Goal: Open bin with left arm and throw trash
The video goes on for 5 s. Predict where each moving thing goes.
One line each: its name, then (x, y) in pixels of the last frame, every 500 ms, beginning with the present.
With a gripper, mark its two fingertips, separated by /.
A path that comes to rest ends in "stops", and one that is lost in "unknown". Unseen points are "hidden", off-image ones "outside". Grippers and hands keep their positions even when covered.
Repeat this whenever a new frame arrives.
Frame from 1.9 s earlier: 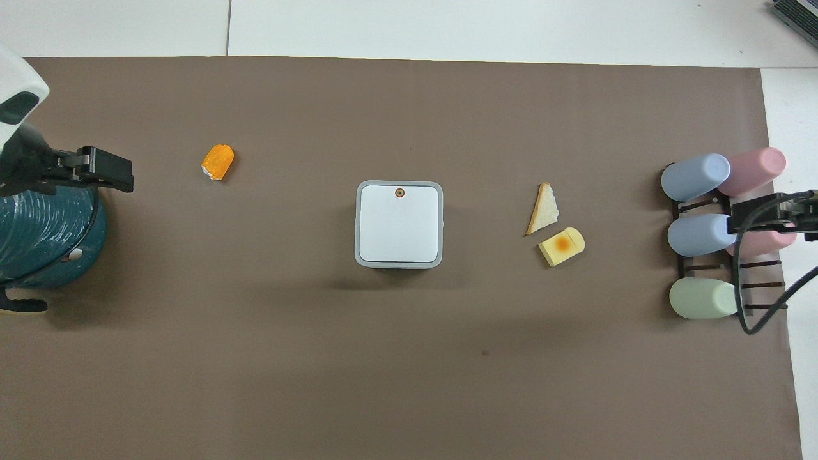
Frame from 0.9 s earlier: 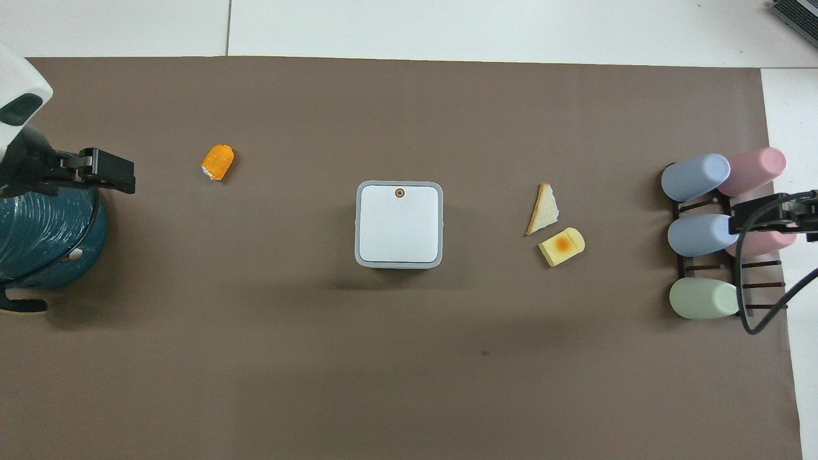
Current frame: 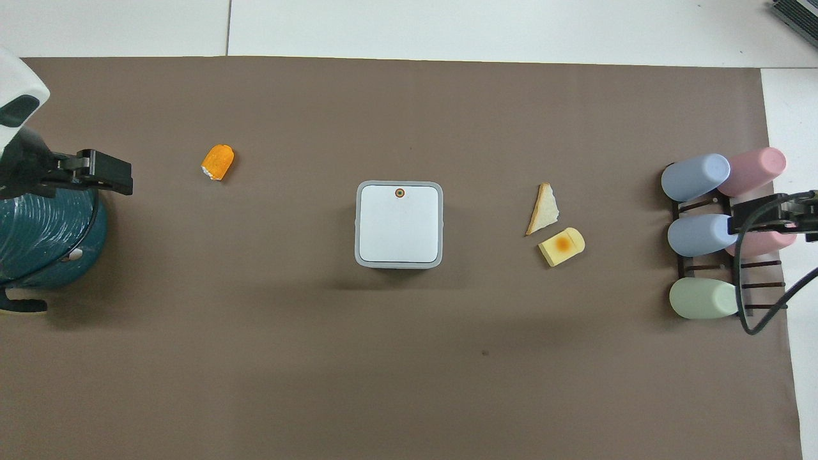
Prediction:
robot's left gripper: (125, 185)/(52, 189) (124, 185)/(51, 188) (124, 184)/(51, 188) (125, 184)/(51, 188) (127, 185)/(53, 188) (127, 185)/(53, 188) (127, 184)/(53, 187) (143, 186)/(70, 187) (192, 186)/(162, 189) (244, 187)/(243, 187) (328, 206)/(328, 206)
robot's right gripper: (807, 233)/(735, 226) (805, 233)/(733, 227) (802, 233)/(730, 227) (801, 234)/(729, 228) (800, 235)/(728, 229) (748, 229)/(684, 221) (662, 229)/(608, 215) (607, 239)/(565, 216) (595, 254)/(559, 226) (591, 264)/(556, 237) (588, 265)/(555, 239)

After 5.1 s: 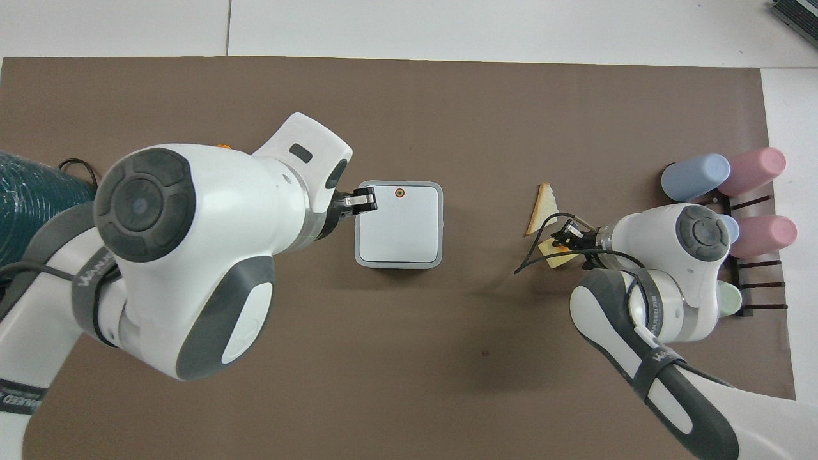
white bin lid: (399, 224) (399, 224) (399, 224) (399, 224) (399, 224) (399, 228) (399, 248) stops
yellow bread piece: (561, 245) (560, 252) (565, 239) (581, 227) (590, 222) (594, 226) (553, 223) (474, 209) (425, 199) (401, 212) (398, 221)
robot's left gripper: (348, 205)/(347, 205) (387, 191)/(386, 192) (397, 189)/(396, 189) (404, 194)/(403, 194) (405, 196)/(405, 196) (404, 202)/(403, 202) (381, 232)/(380, 232) (260, 218)/(259, 218) (128, 192)/(127, 192) (118, 201)/(95, 202) (137, 188)/(65, 190)
robot's right gripper: (585, 264)/(556, 241) (569, 252)/(565, 249) (573, 236)/(571, 235) (590, 220)/(587, 218) (603, 217)/(600, 214) (604, 220)/(601, 217) (565, 219)/(563, 216) (489, 204)/(486, 202) (437, 192)/(435, 189) (413, 206)/(411, 202) (410, 222)/(397, 200)

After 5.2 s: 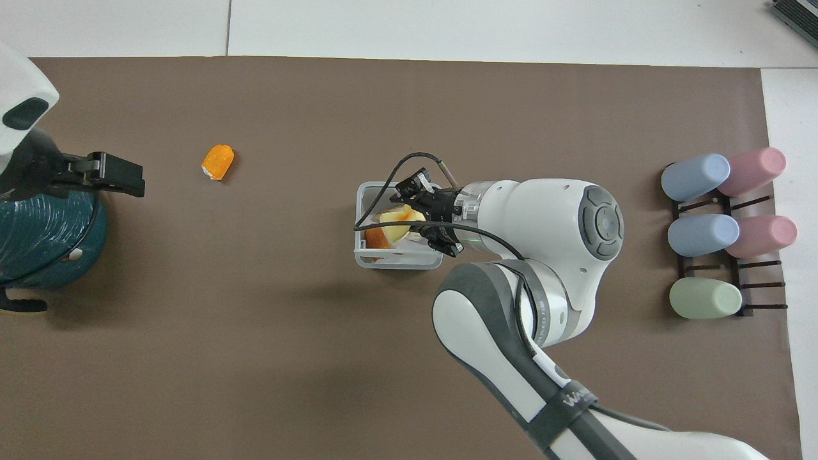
triangular white bread slice: hidden hidden hidden (543, 210) (543, 210) (543, 210) (543, 210) (543, 210) (536, 204) (528, 195) (519, 183)
orange food piece: (219, 161) (219, 161) (219, 161) (219, 161) (219, 161) (219, 161) (219, 161) (219, 161) (223, 160) (241, 158) (306, 169)
robot's left gripper: (137, 187)/(65, 189) (141, 190)/(71, 190) (135, 191)/(62, 190) (143, 188)/(71, 185) (193, 149)/(133, 143) (229, 145)/(186, 135) (236, 150)/(198, 136) (240, 169)/(205, 155) (233, 172)/(214, 164) (237, 158)/(217, 150) (317, 174)/(295, 170)
robot's right gripper: (411, 224)/(396, 198) (422, 229)/(397, 185) (442, 207)/(412, 167) (518, 182)/(479, 153) (594, 176)/(545, 175) (576, 175)/(531, 181) (566, 185)/(524, 189) (555, 190)/(530, 192) (545, 187)/(538, 188) (533, 168)/(528, 167) (528, 161)/(524, 159)

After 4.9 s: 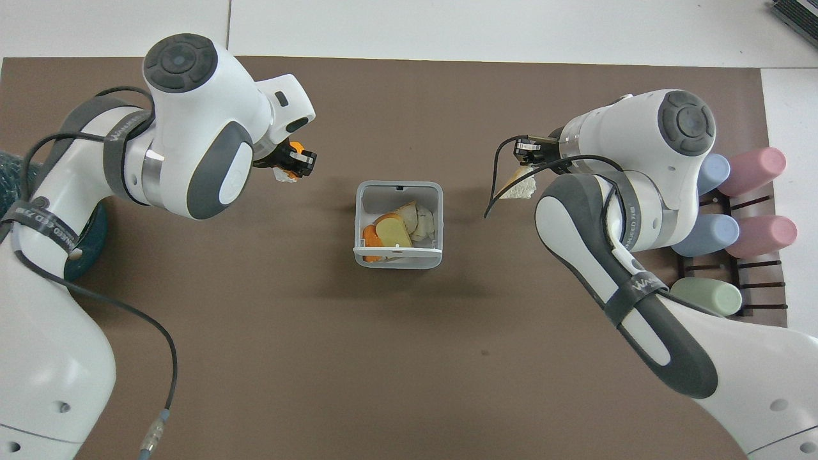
triangular white bread slice: (520, 185) (516, 174) (511, 164) (501, 160) (438, 167) (408, 184) (400, 196) (396, 203) stops
orange food piece: (289, 161) (368, 198) (385, 221) (390, 228) stops
robot's left gripper: (296, 169)/(275, 163) (376, 196)/(353, 195) (408, 215)/(378, 213) (401, 200)/(350, 200) (270, 162)/(214, 165) (135, 170)/(73, 168) (130, 184)/(66, 180) (137, 196)/(73, 191) (138, 213)/(70, 207) (109, 212)/(37, 208) (96, 199)/(22, 198)
robot's right gripper: (528, 161)/(524, 160) (526, 151)/(522, 150) (523, 142)/(519, 140) (516, 137)/(512, 135) (449, 140)/(445, 138) (424, 160)/(419, 158) (416, 172)/(412, 170) (416, 180)/(402, 173) (434, 186)/(392, 164) (517, 148)/(471, 132) (620, 141)/(567, 132)

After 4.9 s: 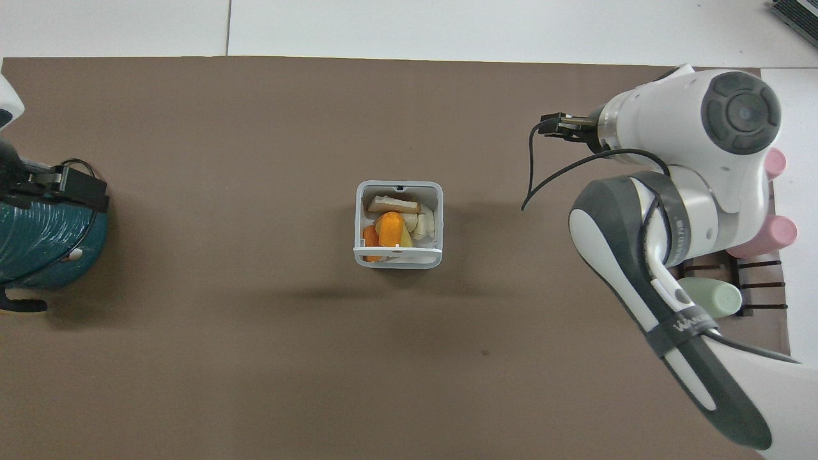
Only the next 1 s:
robot's left gripper: (101, 204)/(27, 201) (84, 185)/(9, 185) (90, 185)/(15, 183)
robot's right gripper: (599, 140)/(548, 130) (682, 163)/(621, 153) (765, 194)/(696, 185)

